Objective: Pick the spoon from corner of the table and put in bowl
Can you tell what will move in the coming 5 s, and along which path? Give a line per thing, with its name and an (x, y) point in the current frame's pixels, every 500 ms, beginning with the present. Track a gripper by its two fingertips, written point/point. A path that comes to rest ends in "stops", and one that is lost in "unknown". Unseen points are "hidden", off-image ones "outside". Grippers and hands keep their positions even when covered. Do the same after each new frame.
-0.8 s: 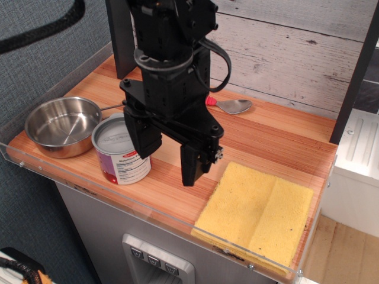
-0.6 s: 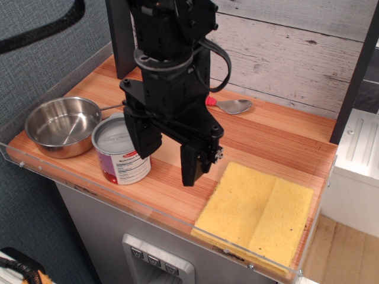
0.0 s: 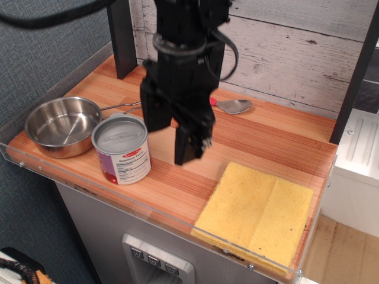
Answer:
spoon with red handle: (207, 101) (207, 101) (207, 101) (207, 101) (207, 101) (207, 101) (207, 100) (195, 97) (161, 78) (116, 78) (72, 92)
black robot gripper: (152, 130)/(181, 164) (169, 94)/(178, 120) (178, 93)/(182, 116) (186, 91)/(186, 112) (194, 89)/(191, 107) (197, 95)/(193, 112) (196, 99)/(195, 108) (184, 96)/(185, 104) (152, 78)/(154, 86) (104, 80)/(112, 87) (56, 96)/(73, 101)

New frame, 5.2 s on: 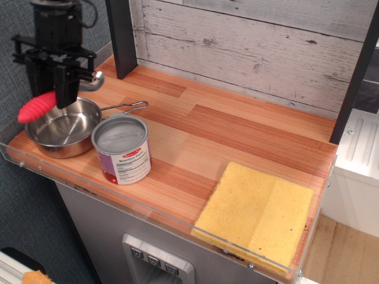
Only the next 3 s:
spoon with red handle: (59, 98) (51, 108) (42, 117) (48, 129) (57, 138) stops
black robot gripper: (44, 102)/(63, 107) (36, 111)/(55, 115) (28, 121)/(47, 124) (30, 128)/(52, 130) (34, 132)/(64, 133) (32, 124)/(70, 127) (37, 99)/(73, 111)

